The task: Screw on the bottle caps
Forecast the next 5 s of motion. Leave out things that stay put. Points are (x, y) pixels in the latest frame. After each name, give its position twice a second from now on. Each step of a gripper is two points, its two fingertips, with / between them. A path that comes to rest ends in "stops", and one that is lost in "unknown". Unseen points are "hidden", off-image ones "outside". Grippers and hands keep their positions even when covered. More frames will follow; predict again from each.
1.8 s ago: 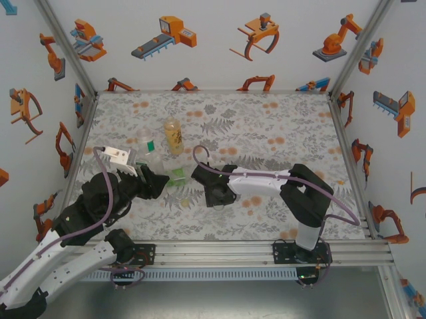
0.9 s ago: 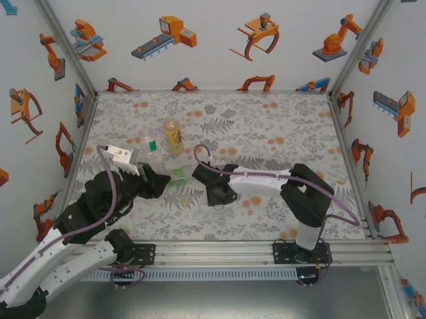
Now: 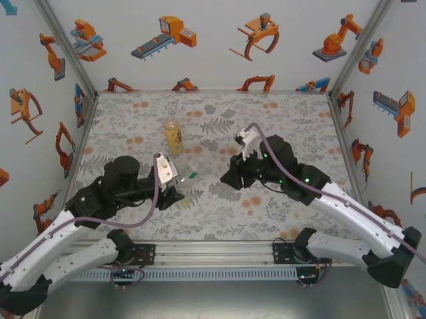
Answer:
clear bottle with teal label: (184, 176) (188, 184) (197, 185) (198, 187) (198, 187) (198, 187) (197, 185) (198, 182) (201, 179) (203, 180) (202, 183)
wide white cap: hidden (231, 178) (222, 181) (220, 183) (219, 183) (219, 183) (218, 182) hidden (222, 171) (225, 172) (224, 175)
robot's left gripper: (182, 175)/(188, 189) (187, 184)/(189, 200) (192, 185)/(193, 201) (193, 188)/(193, 203) (193, 189)/(193, 204) (193, 189)/(194, 204) (192, 187)/(193, 202) (193, 182)/(196, 197) (199, 177)/(201, 192) (201, 178)/(203, 194) (201, 183)/(201, 199)
robot's right gripper: (220, 167)/(227, 161) (225, 179)/(226, 166) (217, 184)/(215, 170) (215, 185)/(213, 171) (213, 186)/(211, 173) (212, 185)/(211, 172) (210, 173)/(214, 163) (219, 157)/(226, 160) (219, 153)/(230, 163) (217, 145)/(231, 145) (223, 179)/(224, 158)

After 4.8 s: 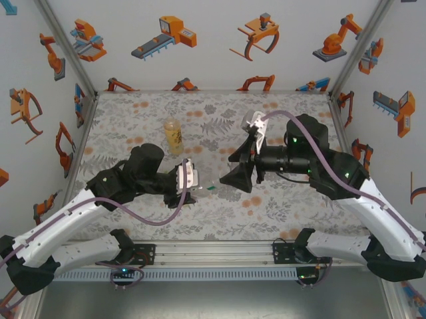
robot's right gripper: (219, 166)/(226, 149) (219, 184)/(218, 162) (217, 182)/(216, 167) (215, 171)/(218, 161) (223, 153)/(229, 158) (222, 146)/(233, 150) (228, 173)/(231, 155) (223, 185)/(221, 165) (221, 185)/(220, 170) (220, 166)/(226, 160) (228, 155)/(236, 158)

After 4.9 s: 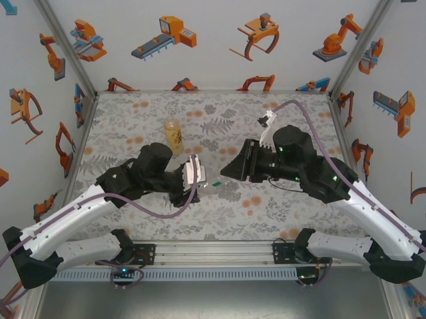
clear bottle with teal label: (207, 181) (215, 181) (242, 158) (257, 137) (267, 126) stops
wide white cap: hidden hidden (254, 141) (265, 119) (271, 107) stops
clear bottle with lime green label: hidden hidden hidden hidden (180, 176) (180, 176) (180, 176) (180, 176) (180, 176) (184, 177) (189, 177)
robot's left gripper: (205, 181)/(207, 196) (204, 172)/(208, 194) (187, 161)/(200, 178) (185, 165)/(197, 180) (183, 168)/(196, 183) (183, 169)/(196, 184) (180, 167)/(193, 183) (178, 161)/(192, 177) (175, 164)/(188, 178) (181, 170)/(190, 178) (195, 163)/(205, 169)
robot's right gripper: (227, 156)/(235, 157) (234, 149)/(243, 151) (252, 125)/(262, 126) (264, 101)/(274, 101) (266, 97)/(275, 96) (264, 97)/(276, 96) (269, 90)/(283, 89) (281, 109)/(296, 110) (283, 128)/(298, 129) (281, 134)/(296, 135) (281, 138)/(296, 139)

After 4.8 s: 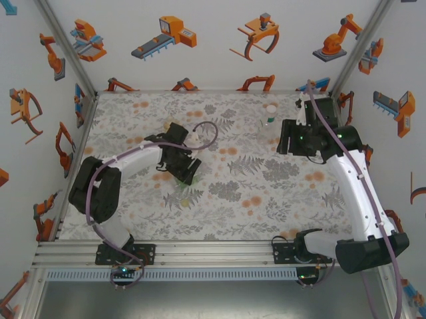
clear bottle with lime green label: (186, 178) (193, 175) (193, 175) (193, 175) hidden (178, 150) (174, 155) (172, 159) (173, 161) stops
robot's left gripper: (189, 168)/(198, 175) (200, 165)/(212, 175) (202, 166)/(211, 174) (201, 165)/(209, 172) (188, 141)/(197, 149) (176, 149)/(185, 158) (172, 154)/(181, 163) (171, 155)/(180, 163) (171, 158)/(180, 166) stops
robot's right gripper: (281, 137)/(296, 139) (282, 138)/(296, 140) (283, 141)/(297, 143) (284, 144)/(297, 145) (273, 150)/(285, 151) (248, 154)/(259, 153) (233, 154)/(244, 154) (230, 155)/(241, 155) (229, 156)/(239, 157) (229, 159)/(238, 159) (230, 161)/(238, 161)

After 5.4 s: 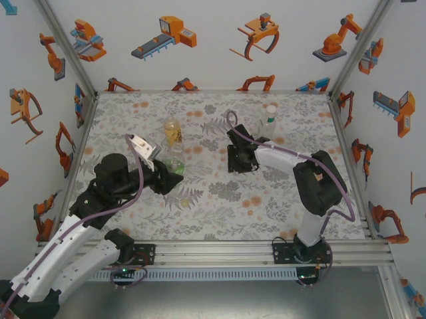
robot's right gripper: (230, 161)/(239, 161) (232, 160)/(241, 160) (232, 161)/(241, 162) (233, 163)/(241, 164) (233, 165)/(238, 165) (222, 176)/(226, 178) (224, 179)/(228, 181) (228, 179)/(231, 181) (226, 175)/(227, 178) (235, 173)/(237, 178) (244, 168)/(251, 172)

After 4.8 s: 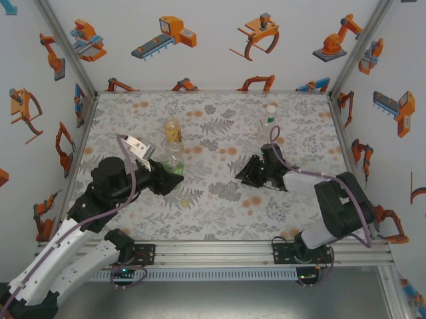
clear bottle with lime green label: (173, 164) (168, 165) (167, 166) (170, 167) (173, 168) (173, 168) (172, 168) (173, 169) (180, 171) (188, 177) (195, 188)
robot's left gripper: (171, 160)/(180, 166) (169, 160)/(178, 167) (163, 162)/(173, 167) (167, 163)/(177, 168) (169, 163)/(179, 168) (170, 163)/(179, 168) (168, 163)/(178, 168) (168, 164)/(177, 169) (175, 163)/(184, 170) (190, 169)/(195, 181) (198, 182)/(200, 196)
robot's right gripper: (242, 168)/(247, 173) (231, 164)/(239, 165) (225, 175)/(236, 175) (225, 178)/(234, 177) (225, 177)/(234, 176) (225, 177)/(234, 176) (223, 177)/(232, 176) (223, 177)/(230, 176) (222, 172)/(230, 171) (224, 159)/(231, 158) (224, 171)/(227, 164)

